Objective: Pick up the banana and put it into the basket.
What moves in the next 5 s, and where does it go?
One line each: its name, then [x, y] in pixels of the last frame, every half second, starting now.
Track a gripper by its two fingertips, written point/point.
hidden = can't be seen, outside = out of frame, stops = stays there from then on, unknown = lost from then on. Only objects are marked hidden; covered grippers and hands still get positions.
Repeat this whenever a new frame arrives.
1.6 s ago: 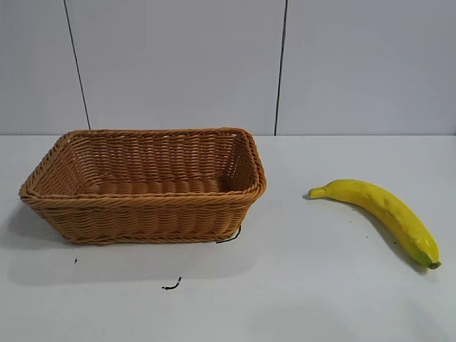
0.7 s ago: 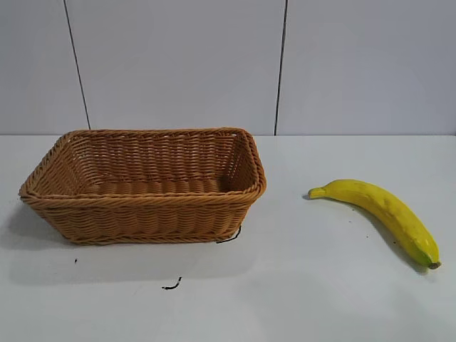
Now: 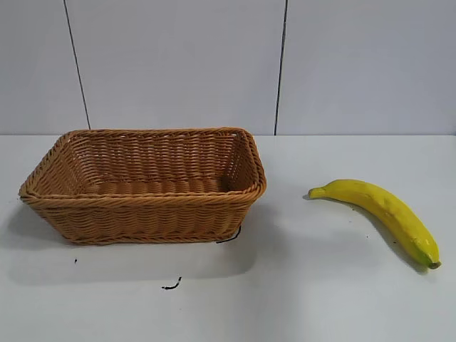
yellow banana: [385, 212] [385, 212] [385, 212] [385, 212] [385, 212] [385, 212] [385, 212] [385, 212] [374, 177] [356, 114] [311, 59]
black robot gripper: outside outside [388, 169]/[449, 165] [371, 199]/[431, 197] [367, 211]/[424, 205] [362, 214]/[417, 203] [367, 218]/[416, 206] [377, 218]/[413, 210] [370, 187]/[401, 178] [353, 125]/[383, 115] [309, 72]/[339, 61]

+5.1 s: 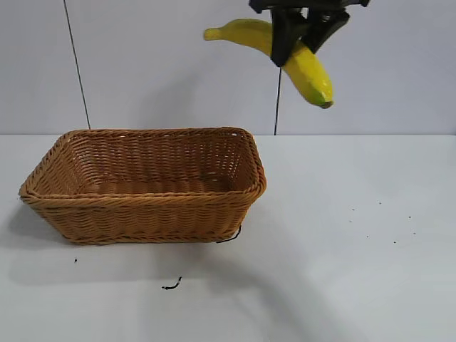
yellow banana: [279, 52] [212, 95] [162, 130] [156, 151] [149, 179] [154, 185] stops
black robot gripper: [279, 66]/[309, 55] [213, 108]/[241, 96] [164, 141]/[190, 128] [159, 150]/[194, 131] [166, 132]/[217, 112] [240, 90]/[298, 85] [326, 84]/[384, 83] [362, 107]/[426, 107] [376, 133]/[445, 133] outside outside

